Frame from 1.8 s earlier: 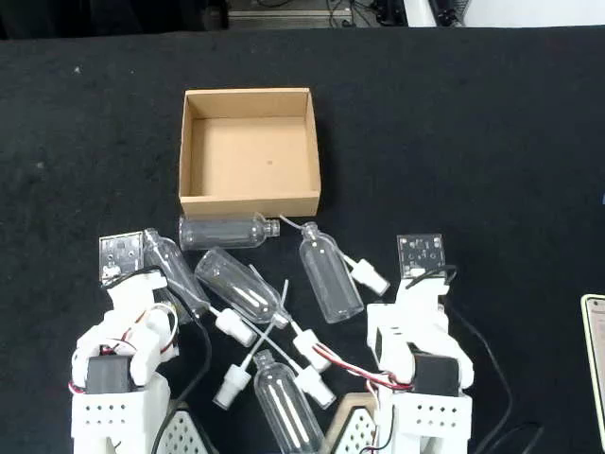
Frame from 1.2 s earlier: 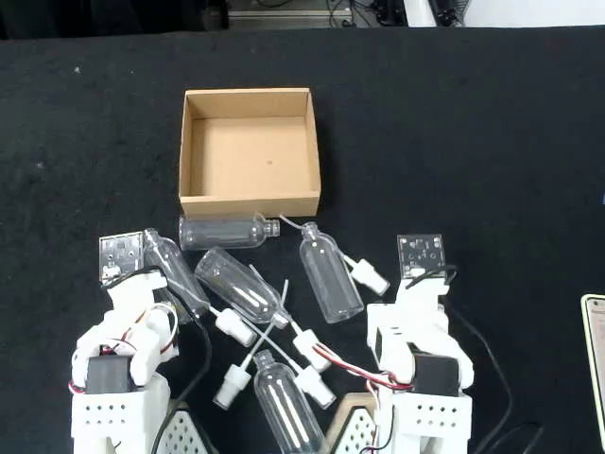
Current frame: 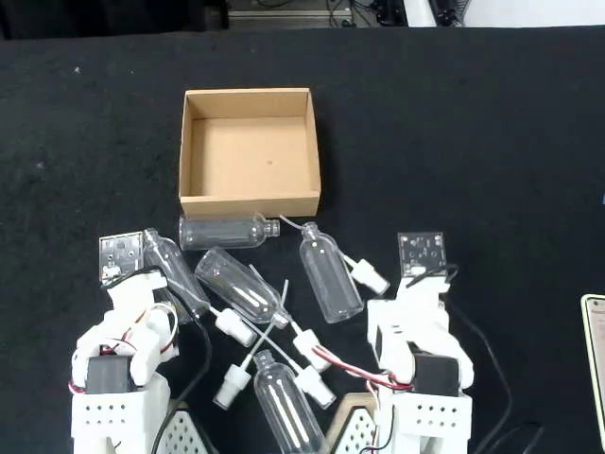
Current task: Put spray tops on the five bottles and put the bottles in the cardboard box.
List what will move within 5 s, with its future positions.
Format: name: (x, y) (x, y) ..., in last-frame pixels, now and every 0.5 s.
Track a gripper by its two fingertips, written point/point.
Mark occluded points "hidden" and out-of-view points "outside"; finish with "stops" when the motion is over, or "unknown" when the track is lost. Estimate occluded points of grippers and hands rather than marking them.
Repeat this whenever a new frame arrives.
clear plastic bottle: (176, 277) (176, 277) (176, 277) (176, 277) (176, 277) (176, 277) (173, 288) (154, 301) (96, 317) (33, 332) (44, 334)
left gripper: (147, 301)/(157, 299) (147, 301)/(157, 299) (147, 301)/(157, 299) (112, 288)/(123, 285) (73, 255)/(105, 248) (99, 250)/(148, 242) (136, 274)/(184, 265) (135, 295)/(181, 289) (83, 315)/(125, 314) (20, 331)/(58, 335) (28, 332)/(68, 340)
right gripper: (398, 279)/(407, 279) (402, 238)/(413, 238) (373, 216)/(394, 207) (329, 224)/(357, 209) (317, 232)/(342, 217) (316, 237)/(341, 222) (316, 239)/(341, 225) stops

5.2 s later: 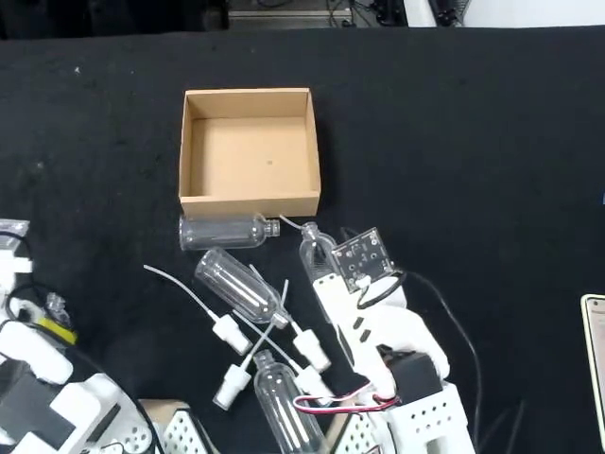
clear plastic bottle: (51, 335) (60, 338) (64, 338) (49, 280) (46, 260) (34, 259) (29, 260) stops
left gripper: (36, 331)/(76, 339) (47, 333)/(87, 348) (47, 331)/(83, 346) (34, 267)/(78, 259) (25, 253)/(65, 232) (12, 258)/(46, 226) (8, 260)/(41, 226) stops
right gripper: (316, 241)/(341, 228) (316, 241)/(341, 228) (316, 241)/(341, 228) (319, 250)/(343, 236) (297, 258)/(322, 237) (244, 307)/(264, 279) (221, 343)/(239, 310) (218, 347)/(238, 314) (220, 341)/(239, 317) (222, 338)/(240, 319) (218, 341)/(236, 322)

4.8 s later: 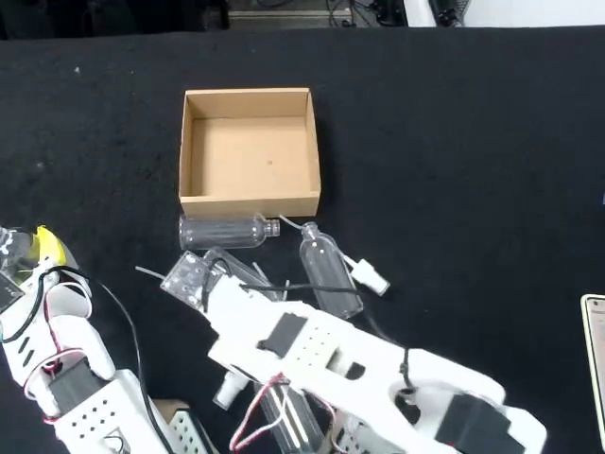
white spray top: (208, 312) (201, 320) (325, 241) (417, 207) (464, 240) (502, 263) (501, 259) (493, 257) (484, 254) (478, 251) (476, 251)
right gripper: (220, 339)/(238, 320) (216, 344)/(232, 325) (325, 263)/(346, 254) (408, 224)/(430, 224) (450, 250)/(471, 258) (484, 270)/(504, 283) (483, 270)/(504, 281) (472, 261)/(491, 276) (464, 258)/(483, 272) (460, 256)/(480, 269) (458, 257)/(479, 268)

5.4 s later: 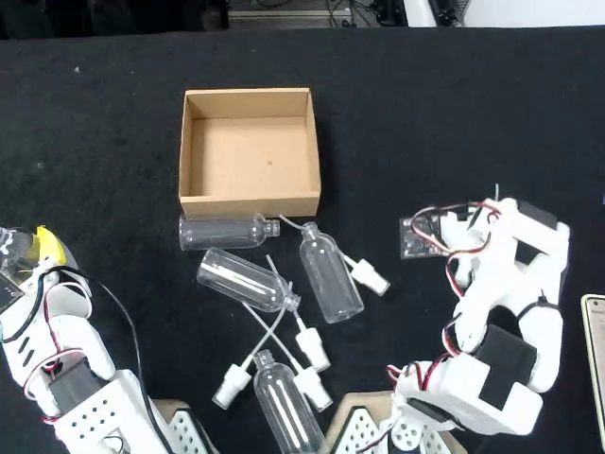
white spray top: (476, 252) (480, 250) (490, 259) (492, 266) (491, 266) hidden hidden hidden hidden hidden hidden
right gripper: (458, 258)/(479, 270) (462, 251)/(476, 269) (471, 248)/(475, 271) (475, 249)/(467, 272) (473, 248)/(467, 272) (493, 251)/(489, 275) (508, 261)/(503, 283) (508, 257)/(502, 280) (502, 260)/(497, 283) (495, 270)/(492, 279) (487, 281)/(487, 273)

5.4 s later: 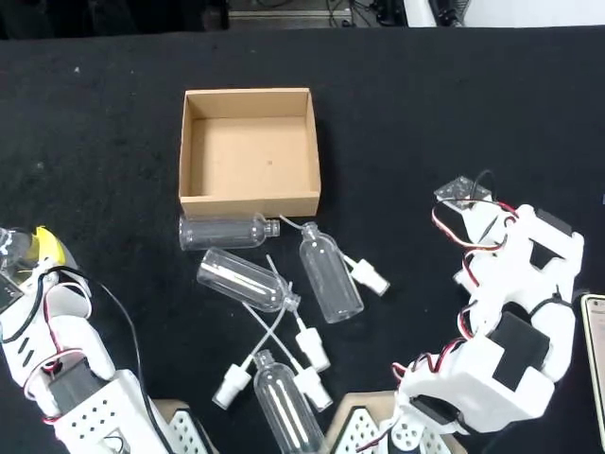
clear plastic bottle: (28, 260) (28, 260) (34, 258) (64, 248) (89, 238) (98, 226) (133, 212) (171, 209) (193, 214) (205, 219) (205, 219)
white spray top: (492, 282) (493, 281) (480, 268) (413, 203) (339, 141) (235, 91) (233, 86) (227, 89) (202, 91) (218, 82) (221, 92)
left gripper: (8, 259)/(41, 226) (8, 259)/(40, 226) (13, 256)/(46, 224) (39, 242)/(75, 214) (62, 227)/(101, 204) (71, 213)/(112, 191) (107, 197)/(154, 181) (152, 188)/(201, 188) (177, 187)/(225, 195) (196, 189)/(244, 200) (196, 189)/(244, 200)
right gripper: (480, 290)/(484, 268) (481, 290)/(485, 267) (467, 274)/(474, 252) (394, 196)/(413, 180) (315, 125)/(345, 113) (210, 78)/(243, 61) (206, 71)/(242, 54) (201, 73)/(243, 53) (176, 76)/(217, 58) (196, 61)/(238, 53) (201, 70)/(241, 62)

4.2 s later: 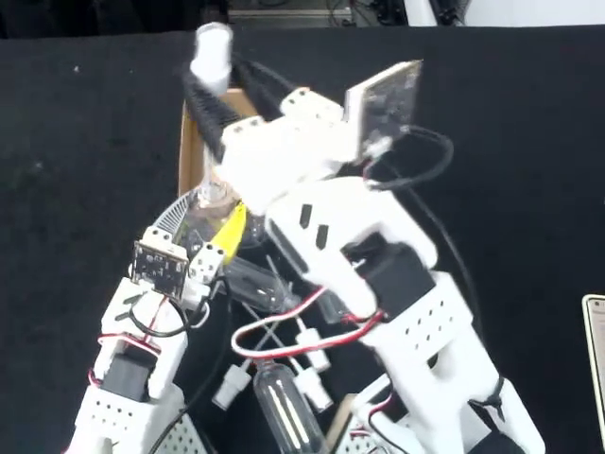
clear plastic bottle: (205, 219) (205, 219) (205, 219) (205, 219) (205, 219) (205, 219) (155, 212) (81, 213) (14, 222) hidden hidden
white spray top: (210, 84) (223, 80) (220, 100) (216, 119) (213, 138) (211, 187) (158, 183) (77, 182) (2, 194) hidden hidden
left gripper: (196, 189)/(243, 201) (196, 189)/(244, 200) (196, 189)/(244, 200) (196, 189)/(244, 200) (196, 189)/(244, 200) (196, 189)/(244, 200) (137, 183)/(192, 185) (61, 188)/(106, 177) (0, 202)/(21, 180) (0, 238)/(10, 212) (0, 274)/(0, 244)
right gripper: (186, 68)/(230, 58) (202, 56)/(244, 50) (200, 79)/(239, 70) (197, 103)/(235, 90) (195, 127)/(231, 110) (226, 171)/(258, 144) (290, 191)/(321, 178) (313, 200)/(343, 196) (312, 206)/(340, 199) stops

